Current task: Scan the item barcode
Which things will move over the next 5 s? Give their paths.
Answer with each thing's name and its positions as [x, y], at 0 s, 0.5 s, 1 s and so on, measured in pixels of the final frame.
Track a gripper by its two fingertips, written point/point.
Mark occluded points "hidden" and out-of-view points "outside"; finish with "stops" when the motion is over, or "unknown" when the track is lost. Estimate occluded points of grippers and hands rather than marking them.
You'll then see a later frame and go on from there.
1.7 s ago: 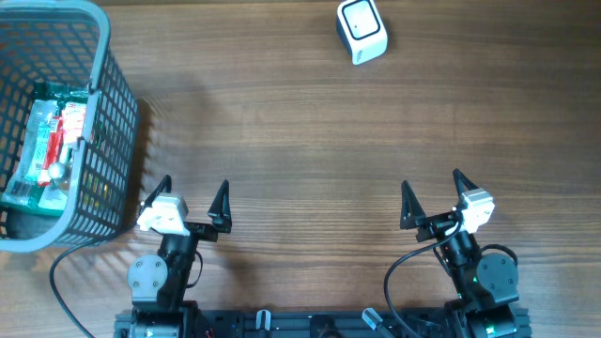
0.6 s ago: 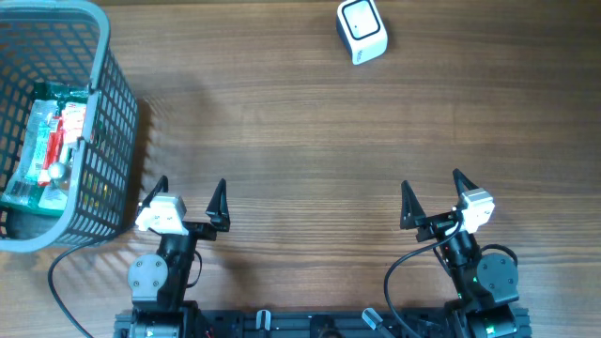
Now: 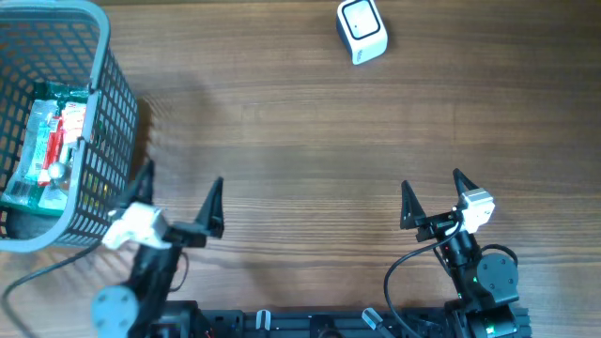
robot's left gripper: [158, 162]/[214, 175] [122, 79]/[188, 83] [44, 44]/[110, 35] [10, 105]/[66, 87] [54, 124]/[100, 111] [76, 134]/[113, 122] [85, 134]/[109, 127] [91, 139]/[112, 132] [32, 83]/[58, 77] [41, 28]/[74, 20] [280, 79]/[306, 82]

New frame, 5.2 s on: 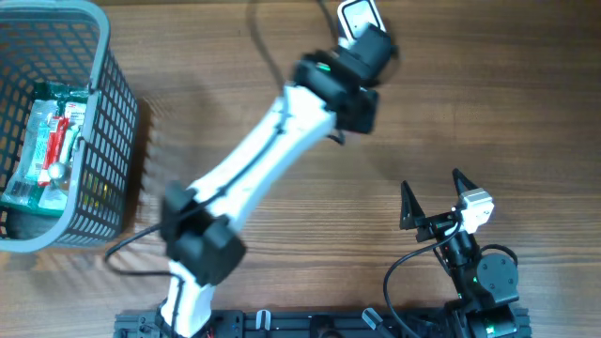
yellow bottle with silver cap: [75, 182] [75, 182] [75, 182] [75, 182] [75, 182] [75, 182] [75, 182] [75, 182] [75, 182] [123, 140] [182, 87]
robot's left gripper: [340, 113]/[364, 118] [386, 154]/[407, 159] [370, 160]/[411, 168] [311, 57]/[367, 63] [23, 98]/[86, 71] [13, 174]/[64, 141] [57, 189]/[89, 171] [69, 180]/[84, 172] [75, 174]/[85, 168] outside/[5, 74] outside

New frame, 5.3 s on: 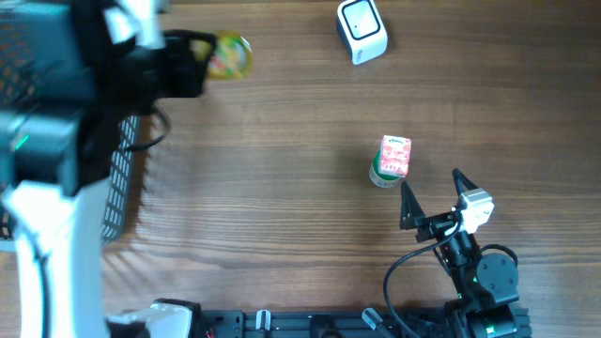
yellow bottle with silver cap: [218, 55] [299, 104] [348, 134] [348, 139] [349, 144] stops
robot's left gripper: [193, 41]/[207, 40] [318, 100]/[330, 102] [347, 118]/[358, 119] [348, 131]/[358, 132] [333, 119]/[379, 125] outside outside/[39, 63] [10, 137]/[63, 119] [24, 146]/[74, 129] [27, 159]/[75, 141] [43, 158]/[89, 145]

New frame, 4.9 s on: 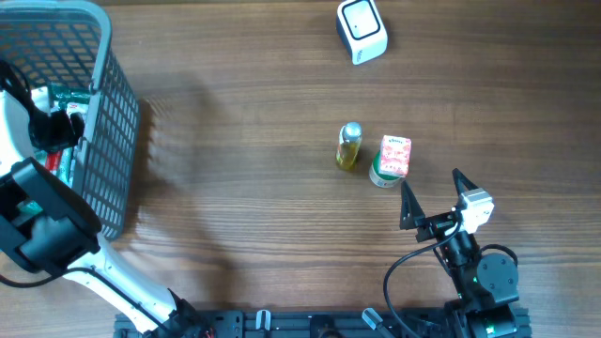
green 3M package: [49, 148] [49, 148] [50, 148] [46, 144] [13, 113] [78, 69] [254, 113] [272, 137] stops
slim red packet: [55, 151] [55, 151] [60, 150] [64, 149] hidden [42, 62] hidden [286, 133] [296, 137] [306, 141] [311, 143]
small teal packet: [69, 155] [69, 155] [69, 154] [69, 154] hidden hidden hidden [278, 134] stops
robot's left gripper: [40, 156]/[87, 143] [42, 159]/[88, 146] [48, 161]/[89, 152] [70, 154]/[70, 153] outside/[1, 88] [68, 44]/[69, 44] [251, 105]/[252, 105] [278, 136]/[287, 136] [265, 131]/[298, 138] [188, 76]/[237, 69] [167, 83]/[215, 73]

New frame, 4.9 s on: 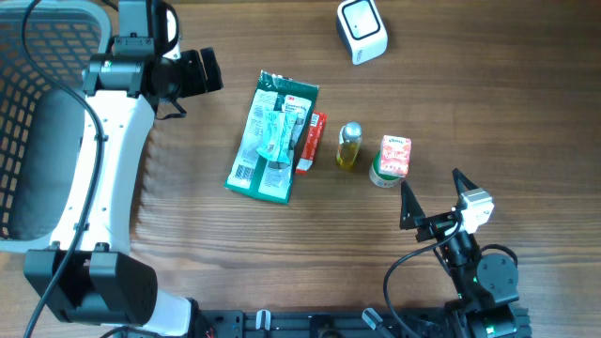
robot's right gripper: [405, 183]/[452, 171] [406, 182]/[453, 170] [410, 187]/[458, 175] [419, 144]/[475, 139] [414, 150]/[439, 154] [410, 150]/[423, 154] [404, 156]/[413, 160] stops

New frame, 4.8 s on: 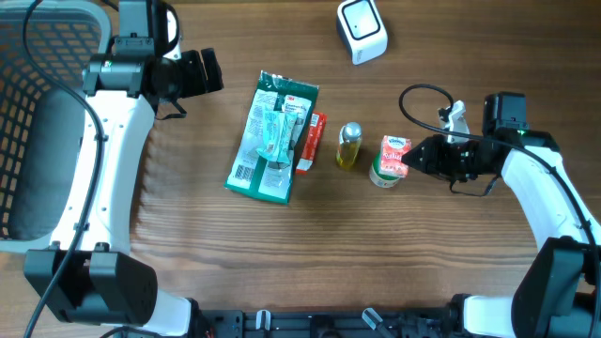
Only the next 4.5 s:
pink tissue pack: [395, 156] [395, 155] [396, 152] [370, 154] hidden [331, 181] hidden hidden hidden hidden
robot's right gripper: [404, 159]/[412, 162] [398, 161]/[405, 164] [402, 162]/[403, 163] [381, 159]/[382, 159] [339, 189]/[340, 189] [332, 192]/[341, 183] [315, 195]/[329, 181] [323, 188]/[350, 174] [319, 195]/[340, 181] [324, 194]/[332, 188]

